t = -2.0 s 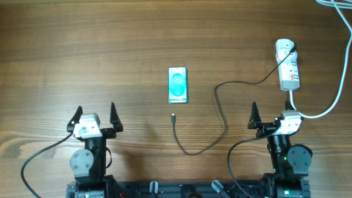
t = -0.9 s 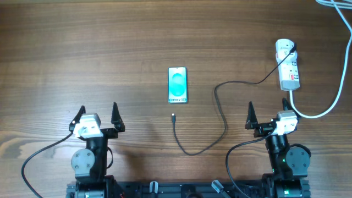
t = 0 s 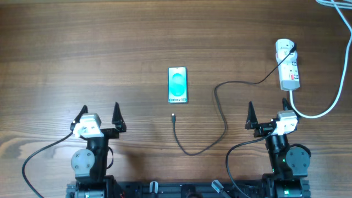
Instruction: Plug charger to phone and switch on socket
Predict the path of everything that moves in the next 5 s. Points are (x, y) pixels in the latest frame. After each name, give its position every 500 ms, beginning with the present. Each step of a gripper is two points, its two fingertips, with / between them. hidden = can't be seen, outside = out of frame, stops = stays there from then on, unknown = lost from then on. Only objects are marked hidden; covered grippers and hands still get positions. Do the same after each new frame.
robot's left gripper: (86, 106)/(116, 104) (113, 98)/(137, 115) (131, 94)/(149, 85) (151, 80)/(180, 78) (165, 77)/(191, 73) (166, 72)/(191, 71) (166, 71)/(191, 69) (165, 80)/(189, 79) (166, 83)/(188, 82) (167, 85)/(186, 84) (164, 81)/(189, 78)

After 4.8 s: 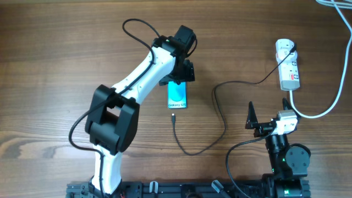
blue-screen phone: (177, 90) (177, 90) (177, 90) (180, 90) (188, 84) (188, 63) (176, 53) (172, 51) stops
robot's left gripper: (169, 82)/(188, 80) (166, 86)/(190, 85) (166, 90)/(188, 88) (167, 92)/(184, 91) (183, 88)/(197, 78) (189, 68)/(192, 50) (180, 65)/(181, 46) (171, 58)/(171, 37) stops

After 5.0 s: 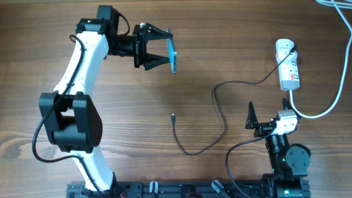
robot's right gripper: (251, 103)/(282, 99) (251, 103)/(282, 99) (251, 103)/(282, 99) (251, 103)/(282, 99) (251, 103)/(282, 99) (257, 98)/(271, 100) (242, 91)/(266, 84) (176, 100)/(206, 86) (158, 59)/(182, 55) (165, 56)/(183, 54) (166, 55)/(175, 54)

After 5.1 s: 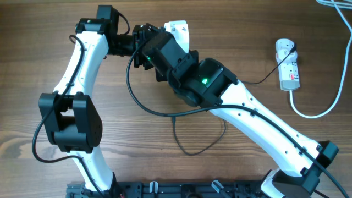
blue-screen phone: hidden hidden (176, 53) hidden hidden (159, 58) (153, 61) (144, 65) (140, 65) stops
robot's left gripper: (171, 58)/(171, 37) (170, 60)/(171, 33) (170, 61)/(171, 33) (170, 52)/(170, 43) (170, 48)/(170, 47) (164, 51)/(164, 51) (148, 59)/(149, 59) (142, 62)/(142, 62) (137, 63)/(137, 63) stops
robot's right gripper: (167, 55)/(174, 54) (171, 54)/(172, 54) (175, 51)/(176, 52) (172, 53)/(172, 54) (172, 43)/(183, 70) (191, 81)/(226, 87) (165, 110)/(187, 107) (164, 119)/(179, 117) (168, 126)/(178, 125) (172, 126)/(179, 125) (174, 126)/(176, 125)

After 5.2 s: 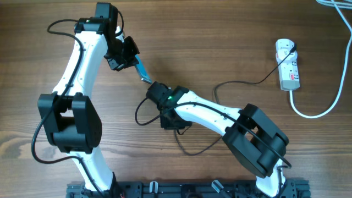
blue-screen phone: (140, 66) (140, 66) (144, 63) (161, 55) (175, 56) (176, 58) (179, 58) (178, 57) (177, 56) (180, 57) (180, 58)
black charger cable: (220, 107) (220, 107) (220, 107) (221, 106) (221, 103) (220, 101) (219, 100) (221, 101) (222, 103) (220, 100) (219, 98)
robot's left gripper: (137, 63)/(137, 63) (137, 64)/(137, 64) (137, 64)/(137, 64) (164, 48)/(164, 48) (172, 55)/(172, 55) (176, 56)/(176, 56) (177, 56)/(177, 56) (175, 54)/(175, 54) (173, 54)/(174, 54) (178, 55)/(178, 55) (178, 55)/(178, 55)
robot's right gripper: (173, 126)/(176, 125) (173, 125)/(176, 125) (174, 125)/(174, 125) (172, 121)/(172, 121) (179, 108)/(180, 108) (173, 103)/(173, 103) (176, 100)/(176, 100) (180, 107)/(180, 107) (185, 107)/(186, 107) (177, 102)/(177, 102) (176, 98)/(176, 98)

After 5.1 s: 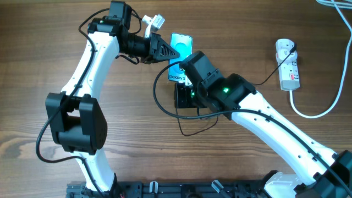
robot's right gripper: (176, 97)/(176, 97) (177, 95)/(178, 95) (179, 96)/(179, 96) (177, 96)/(177, 96) (178, 96)/(178, 96) (177, 95)/(177, 95) (177, 95)/(177, 95) (177, 93)/(177, 93) (177, 91)/(177, 91) (175, 91)/(176, 90) (173, 84)/(187, 83)

